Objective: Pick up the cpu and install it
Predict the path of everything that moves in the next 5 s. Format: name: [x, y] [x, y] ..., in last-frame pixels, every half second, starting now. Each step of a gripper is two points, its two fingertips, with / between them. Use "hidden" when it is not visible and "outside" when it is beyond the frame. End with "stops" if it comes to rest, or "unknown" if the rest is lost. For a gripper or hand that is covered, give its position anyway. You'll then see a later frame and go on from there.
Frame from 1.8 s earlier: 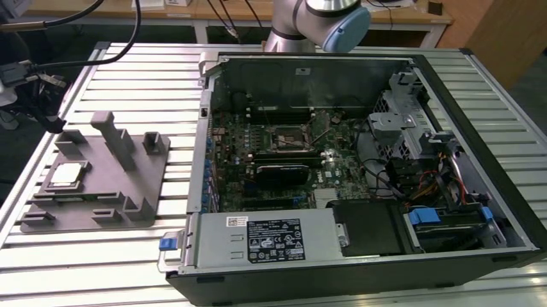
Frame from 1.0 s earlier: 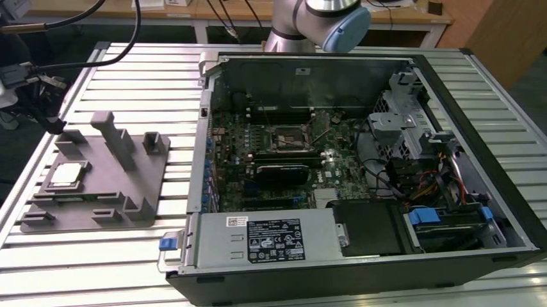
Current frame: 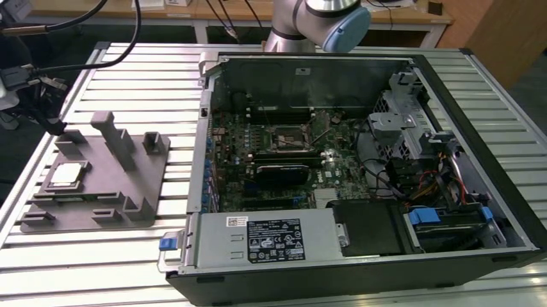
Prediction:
gripper: [58, 132]/[58, 132] [58, 133]/[58, 133] [59, 134]/[58, 134] [59, 135]/[59, 135] [60, 137]/[59, 137] [60, 138]/[60, 138] [61, 140]/[60, 140] [61, 142]/[61, 142] [59, 145]/[58, 145] [58, 148]/[57, 148] [57, 151]/[56, 151]

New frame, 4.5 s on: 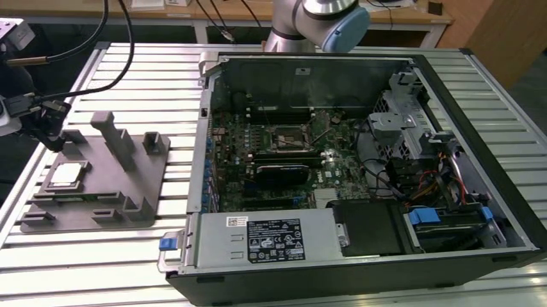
gripper: [58, 148]/[57, 148] [57, 151]/[56, 151] [57, 154]/[56, 154] [57, 158]/[57, 158] [58, 161]/[57, 161] [58, 163]/[58, 163] [58, 166]/[58, 166] [58, 168]/[58, 168] [59, 170]/[59, 170] [61, 172]/[61, 172] [62, 173]/[62, 173]

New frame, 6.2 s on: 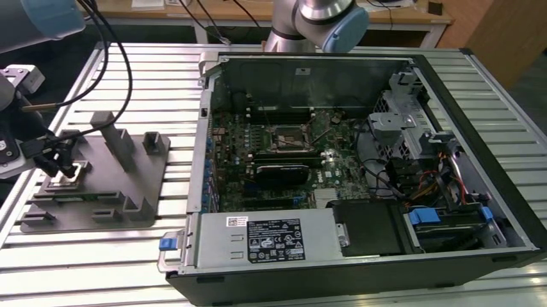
gripper: [70, 175]/[58, 175] [75, 175]/[53, 175] [77, 175]/[50, 175] stops

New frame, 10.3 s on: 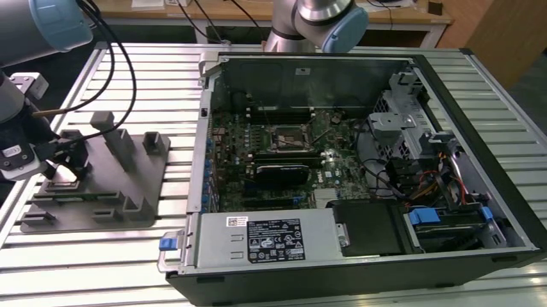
silver square CPU: [67, 174] [67, 174] [67, 174] [67, 173] [65, 172] [63, 169] [61, 167] [59, 164] [57, 161] [54, 158] [51, 155]
gripper: [81, 176]/[54, 177] [81, 176]/[55, 177] [80, 176]/[56, 177] [80, 176]/[56, 177] [79, 174]/[54, 175] [77, 172]/[52, 173] [74, 169]/[49, 170] [73, 167]/[47, 168] [70, 165]/[44, 166] [67, 162]/[41, 162] [64, 158]/[37, 159]

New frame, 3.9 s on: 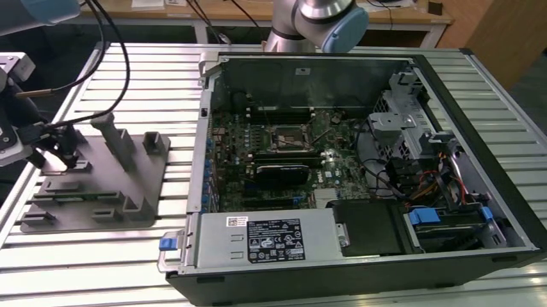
silver square CPU: [57, 162] [54, 159] [52, 156] [48, 153] [43, 149] [39, 146] [36, 142] [32, 138] [27, 134] [22, 129] [18, 124]
gripper: [71, 165]/[45, 166] [68, 162]/[42, 163] [65, 159]/[38, 160] [62, 155]/[35, 156] [59, 152]/[32, 153] [56, 149]/[28, 150] [53, 145]/[25, 146] [50, 141]/[21, 142] [45, 136]/[16, 137] [41, 132]/[11, 133] [38, 128]/[7, 129]

